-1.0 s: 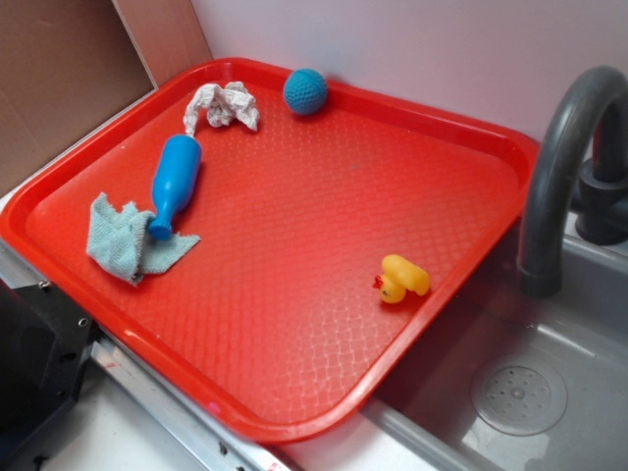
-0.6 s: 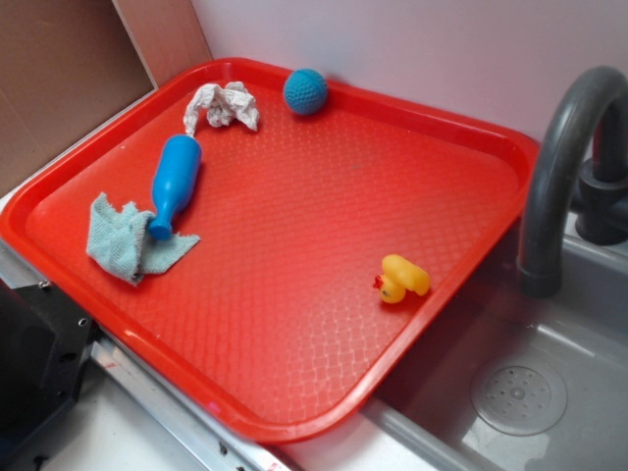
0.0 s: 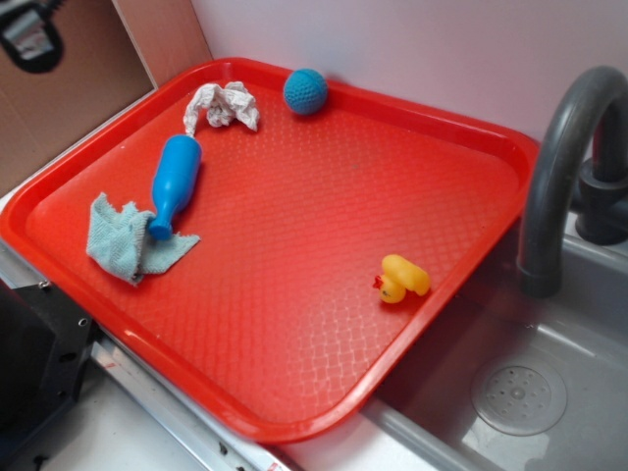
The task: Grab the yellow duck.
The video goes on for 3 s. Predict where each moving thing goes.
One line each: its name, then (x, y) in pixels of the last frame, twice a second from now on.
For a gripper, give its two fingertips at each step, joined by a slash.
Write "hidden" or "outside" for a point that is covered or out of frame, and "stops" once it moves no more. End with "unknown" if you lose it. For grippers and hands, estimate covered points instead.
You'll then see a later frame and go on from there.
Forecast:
robot's right gripper: (47, 13)/(66, 56) (224, 35)/(209, 106) (345, 123)/(295, 190) (410, 190)/(362, 255) (431, 255)/(376, 315) (454, 278)/(399, 335) (444, 286)/(410, 323)

